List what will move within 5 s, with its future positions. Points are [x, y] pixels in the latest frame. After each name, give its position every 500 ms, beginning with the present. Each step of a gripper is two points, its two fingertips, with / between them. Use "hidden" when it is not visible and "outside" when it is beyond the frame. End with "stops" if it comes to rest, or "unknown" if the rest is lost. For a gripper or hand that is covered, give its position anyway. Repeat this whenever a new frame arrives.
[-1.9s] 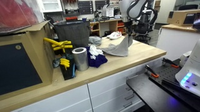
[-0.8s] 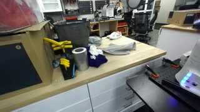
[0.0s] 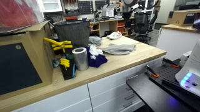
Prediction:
grey towel: [119, 49] [119, 49] [119, 49] [119, 49] [119, 49] [120, 53] stops
gripper: [126, 28]/[128, 31] [124, 37]/[122, 40] [122, 45]/[119, 47] [122, 52]/[122, 52] [121, 54]/[121, 54] [119, 60]/[119, 60] [117, 61]/[117, 61] [124, 45]/[120, 46] [129, 39]/[124, 41] [126, 40]/[123, 42] [120, 42]/[119, 43]

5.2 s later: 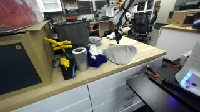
grey towel: [120, 54] [120, 54] [120, 54] [120, 54] [120, 54] [120, 54] [121, 54] [123, 52] [124, 51] stops
gripper: [118, 43]/[118, 43] [118, 46]/[118, 46] [122, 45]/[122, 45] [119, 43]/[119, 43] [113, 45]/[113, 45] [114, 46]/[114, 46] [119, 45]/[119, 45] [128, 44]/[128, 44] [130, 42]/[130, 42] [127, 38]/[126, 38] [131, 39]/[130, 40]

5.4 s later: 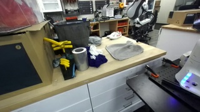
grey towel: [124, 51] [124, 51] [124, 51] [124, 51] [124, 51] [124, 51] [125, 50] [127, 49] [130, 49] stops
gripper: [141, 40]/[137, 42] [150, 41]/[144, 45] [150, 43]/[144, 47] [146, 44]/[141, 48] [143, 46]/[138, 50] [141, 49]/[138, 51] [140, 46]/[140, 47] [146, 35]/[146, 35] [148, 28]/[148, 31] [143, 28]/[142, 32] [132, 36]/[130, 38]

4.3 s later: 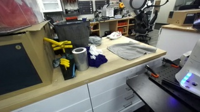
gripper: [147, 26]/[148, 30] [137, 32]/[135, 35] [128, 40]/[127, 41] [127, 47]/[126, 47] [130, 50]/[130, 50] [131, 53]/[131, 53] [130, 57]/[130, 57] [126, 58]/[126, 58] [119, 60]/[119, 60] [117, 58]/[117, 58] [128, 48]/[127, 51]

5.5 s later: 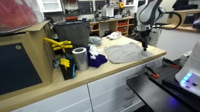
gripper: [146, 48]/[145, 51] [151, 49]/[151, 50] [150, 54]/[150, 54] [153, 54]/[153, 54] [165, 53]/[165, 53] [163, 51]/[163, 51] [149, 43]/[149, 43] [134, 42]/[134, 42] [121, 45]/[121, 45] [115, 49]/[115, 49] [113, 50]/[113, 50]

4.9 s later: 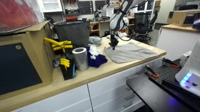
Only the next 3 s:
grey towel: [129, 53] [127, 53] [125, 53] stops
gripper: [114, 49]/[114, 50] [109, 50]/[109, 50] [110, 49]/[109, 49] [121, 40]/[117, 41] [137, 34]/[131, 34] [150, 27]/[142, 26] [150, 27]/[142, 27]

